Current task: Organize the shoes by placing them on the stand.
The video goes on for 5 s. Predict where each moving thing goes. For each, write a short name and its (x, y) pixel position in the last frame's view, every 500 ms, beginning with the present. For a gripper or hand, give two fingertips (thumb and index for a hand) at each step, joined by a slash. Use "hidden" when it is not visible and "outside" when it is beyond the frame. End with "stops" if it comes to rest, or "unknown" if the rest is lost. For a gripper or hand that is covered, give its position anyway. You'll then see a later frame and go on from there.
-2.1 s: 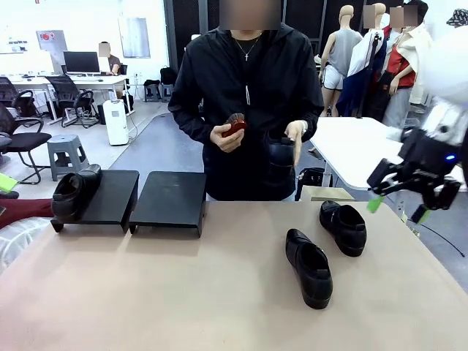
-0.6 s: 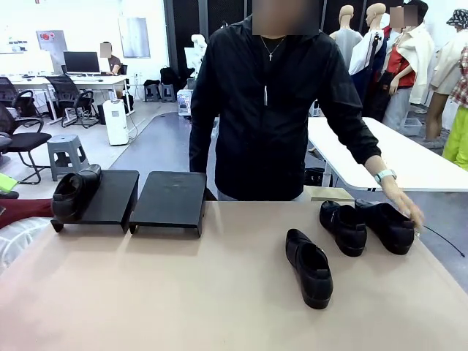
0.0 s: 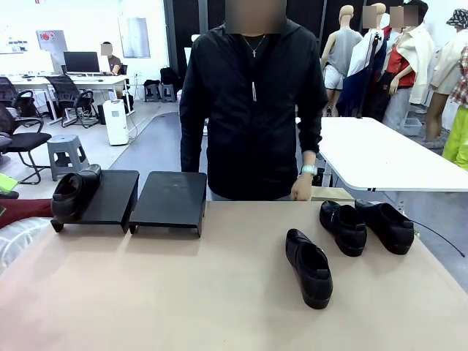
black leather shoe: (310, 268) (310, 268) (310, 268) (310, 268) (310, 268) (310, 268) (309, 269) (309, 269) (282, 283) (249, 301) (189, 316)
hand on the right: (293, 198)/(298, 203) (292, 199)/(296, 205) (290, 201)/(294, 207) (288, 202)/(292, 208) outside outside outside outside outside outside (299, 208)/(304, 215)
robot's right gripper: outside (359, 228)/(316, 210) (330, 248)/(289, 232) (317, 265)/(278, 255) (316, 269)/(280, 263) (315, 271)/(279, 267) (309, 274)/(283, 272) (298, 276)/(291, 275) (297, 269)/(296, 269) (255, 299)/(253, 298) (168, 312)/(167, 312)

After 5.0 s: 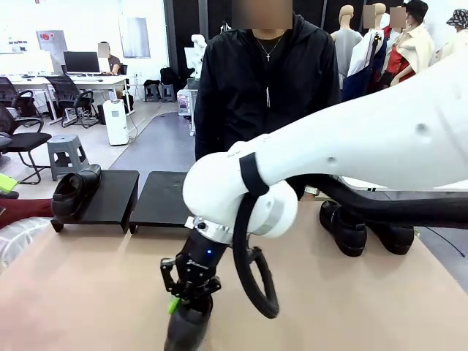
black leather shoe: (189, 316) (180, 294) stops
robot's left gripper: (13, 188)/(1, 211) (13, 188)/(1, 211) (13, 188)/(1, 211) (13, 188)/(1, 211) (12, 188)/(1, 211) (12, 188)/(1, 211) (12, 188)/(1, 211) (12, 188)/(1, 211) (12, 188)/(1, 211) (52, 208)/(24, 224) (150, 256)/(102, 262)
robot's right gripper: (168, 312)/(167, 312) (159, 297)/(158, 296) (167, 300)/(162, 299) (198, 274)/(176, 265) (349, 217)/(317, 185) (445, 231)/(433, 197) (461, 265)/(453, 240) (460, 260)/(451, 232) stops

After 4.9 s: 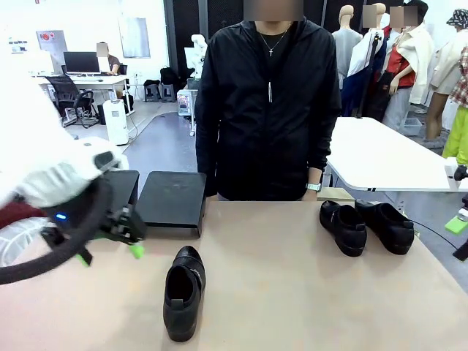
black leather shoe: (184, 294) (184, 294) (184, 294) (184, 294) (184, 294) (183, 294) (181, 293) (139, 282) (100, 224) (80, 184) (81, 188)
robot's left gripper: (140, 253)/(93, 260) (152, 253)/(105, 259) (172, 272)/(130, 280) (177, 295)/(136, 302) (179, 288)/(155, 292) (167, 290)/(164, 291) (166, 289)/(165, 290) (130, 276)/(129, 275) (60, 186)/(59, 186) stops

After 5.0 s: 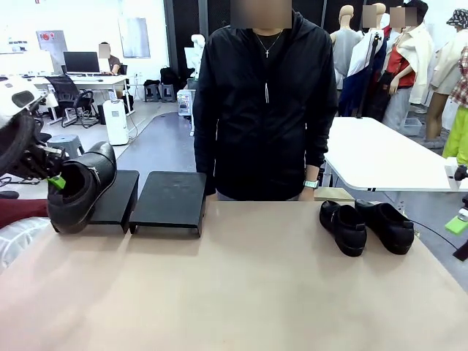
black leather shoe: (81, 188) (105, 182) (113, 180) (113, 179) (112, 184) stops
robot's left gripper: (61, 184)/(60, 184) (89, 180)/(87, 180) (99, 181)/(97, 181) (98, 180)/(97, 180) (103, 177)/(89, 178) (102, 159)/(73, 161) (71, 209)/(58, 207) (49, 176)/(43, 198) (49, 180)/(43, 201) stops

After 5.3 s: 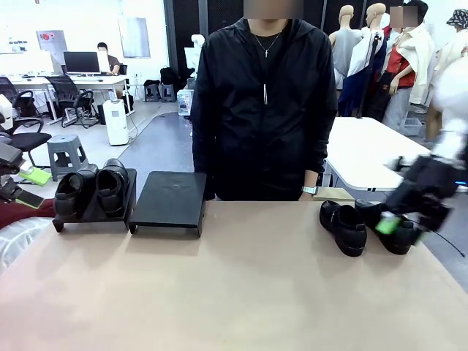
black leather shoe: (344, 227) (344, 227) (344, 227) (344, 227) (344, 227) (344, 227) (344, 227) (344, 227) (353, 236) (355, 244) (346, 251)
robot's right gripper: (407, 243)/(380, 231) (379, 232)/(347, 228) (379, 218)/(348, 213) (379, 208)/(350, 203) (377, 218)/(348, 212) (372, 221)/(352, 218) (365, 223)/(359, 222) (362, 223)/(361, 223) (364, 219)/(363, 218) (382, 238)/(381, 237) (375, 243)/(374, 242)

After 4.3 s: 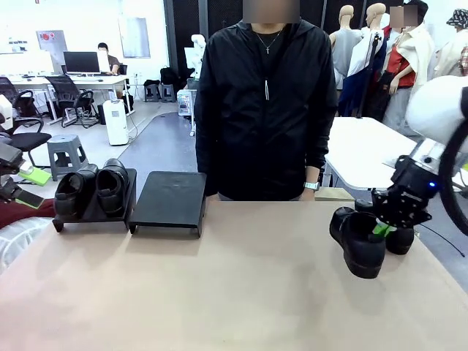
black leather shoe: (358, 241) (349, 248) (304, 258) (240, 271) (227, 283) (214, 295) stops
robot's left gripper: (47, 181)/(41, 201) (47, 181)/(41, 201) (47, 181)/(41, 201) (47, 181)/(41, 201) (47, 181)/(41, 201) (47, 181)/(41, 201) (46, 181)/(41, 201) (46, 181)/(41, 201) (46, 181)/(41, 201) (46, 181)/(41, 201) (65, 186)/(55, 206)
robot's right gripper: (378, 234)/(377, 233) (381, 240)/(379, 240) (332, 257)/(331, 256) (239, 280)/(237, 279) (224, 299)/(223, 298) (247, 278)/(229, 271) (381, 245)/(351, 223) outside stops

